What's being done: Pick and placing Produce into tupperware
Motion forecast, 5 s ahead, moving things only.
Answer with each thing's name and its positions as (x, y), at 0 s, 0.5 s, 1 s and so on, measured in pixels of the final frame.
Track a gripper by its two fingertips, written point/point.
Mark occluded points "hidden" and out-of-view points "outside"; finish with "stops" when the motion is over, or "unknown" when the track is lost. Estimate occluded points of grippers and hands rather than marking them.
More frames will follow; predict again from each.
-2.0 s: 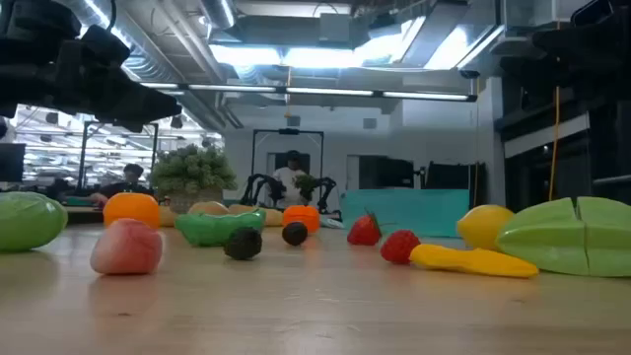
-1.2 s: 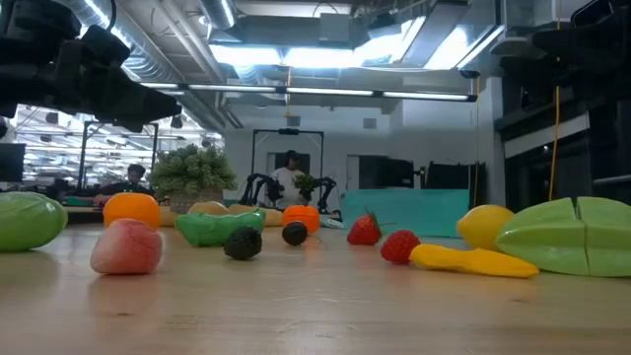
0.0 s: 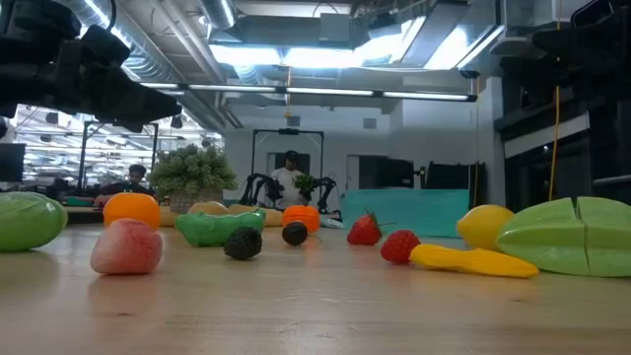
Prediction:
robot's left gripper: (181, 111)/(176, 105) (181, 111)/(176, 105) (181, 111)/(176, 105) (181, 111)/(176, 105) (181, 110)/(176, 104) (173, 99)/(163, 92) (176, 72)/(166, 64) (178, 31)/(168, 19) (196, 46)/(187, 35) (192, 60)/(182, 52) (192, 66)/(184, 60)
robot's right gripper: (536, 39)/(503, 62) (536, 39)/(503, 62) (536, 39)/(503, 62) (536, 39)/(503, 62) (536, 37)/(503, 64) (535, 55)/(503, 74) (535, 34)/(503, 54) (522, 10)/(494, 32) outside/(469, 27) (462, 32)/(437, 57) (458, 52)/(434, 75)

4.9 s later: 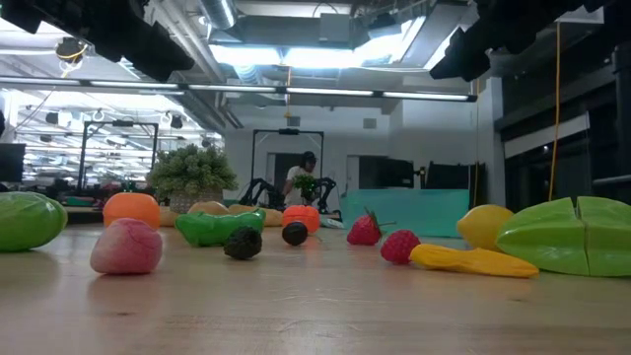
robot's left gripper: (192, 66)/(183, 59) (192, 66)/(183, 59) (192, 66)/(183, 59) (191, 66)/(184, 60) (191, 66)/(184, 60) (191, 66)/(184, 60) (191, 66)/(184, 61) (185, 78)/(177, 73) stops
robot's right gripper: (457, 52)/(434, 76) (460, 56)/(436, 78) (463, 61)/(439, 82) (458, 53)/(433, 74) (465, 47)/(429, 79) (502, 127)/(458, 147) (501, 165)/(465, 168) (501, 189)/(466, 183) (479, 177)/(447, 176) (479, 178)/(452, 178) (498, 214)/(467, 202)

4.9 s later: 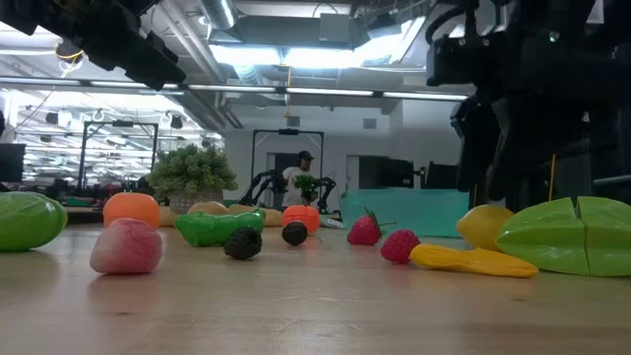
yellow lemon: (489, 229) (489, 229) (489, 229) (489, 229) (489, 229) (489, 229) (490, 229) (490, 228) (473, 201) (451, 153) (440, 116)
robot's right gripper: (495, 203)/(465, 194) (515, 257)/(478, 234) (516, 262)/(479, 238) (514, 261)/(481, 240) (499, 257)/(475, 242) (498, 256)/(476, 242) (500, 256)/(480, 243) (496, 255)/(478, 242) (476, 235)/(464, 227) (430, 151)/(424, 154) (428, 122)/(426, 127)

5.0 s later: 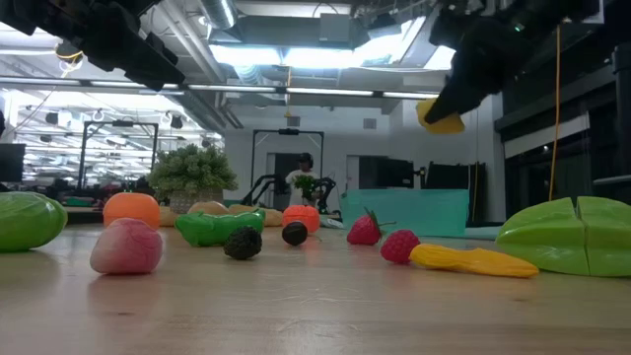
yellow lemon: (440, 116) (433, 91) (429, 77) (426, 76) (421, 102) (416, 117) (408, 135) (399, 147) (392, 158) (386, 171) hidden
robot's left gripper: (183, 81)/(175, 76) (197, 75)/(191, 71) (210, 92)/(206, 89) (214, 92)/(210, 90) (215, 93)/(211, 91) (215, 93)/(211, 91) (215, 93)/(211, 92) (215, 94)/(211, 92) (215, 94)/(211, 92) (215, 94)/(211, 92) (214, 99)/(210, 97)
robot's right gripper: (428, 122)/(426, 127) (418, 87)/(416, 97) (414, 70)/(411, 81) (410, 69)/(410, 80) (404, 100)/(410, 106) (400, 124)/(407, 129) (396, 136)/(399, 138) (387, 152)/(387, 154) (386, 161)/(384, 163) (380, 182)/(378, 183) (370, 206)/(368, 207)

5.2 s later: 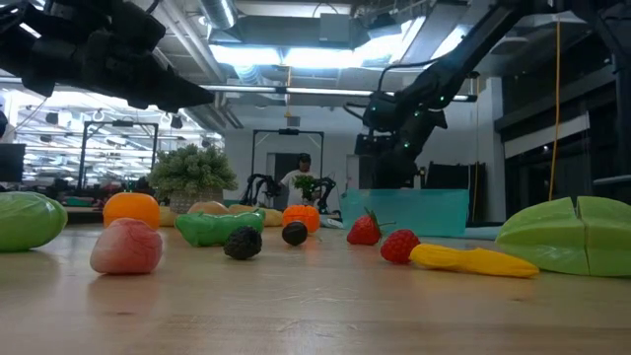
robot's left gripper: (214, 99)/(210, 97) (214, 99)/(210, 97) (214, 99)/(210, 97) (214, 99)/(210, 97) (214, 99)/(210, 97) (214, 99)/(210, 97) (214, 96)/(210, 94) (215, 94)/(211, 91) (214, 91)/(210, 88) (203, 44)/(196, 38) (169, 49)/(162, 43)
robot's right gripper: (367, 210)/(366, 210) (359, 212)/(359, 213) (360, 213)/(360, 214) (361, 213)/(363, 214) (362, 171)/(363, 174) (385, 146)/(385, 152) (416, 119)/(413, 125) (436, 118)/(430, 126) (437, 114)/(428, 121) stops

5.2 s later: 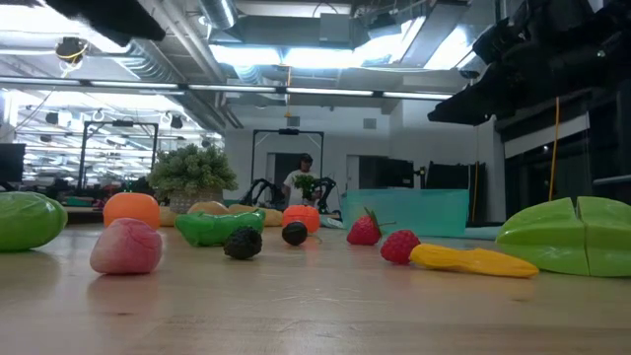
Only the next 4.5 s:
robot's left gripper: (163, 35)/(157, 29) (151, 51)/(142, 46) (152, 54)/(143, 49) (158, 66)/(133, 54) (159, 66)/(133, 53) (169, 72)/(150, 61) (162, 114)/(149, 103) (151, 164)/(144, 156) (143, 201)/(135, 200) (141, 223)/(131, 228)

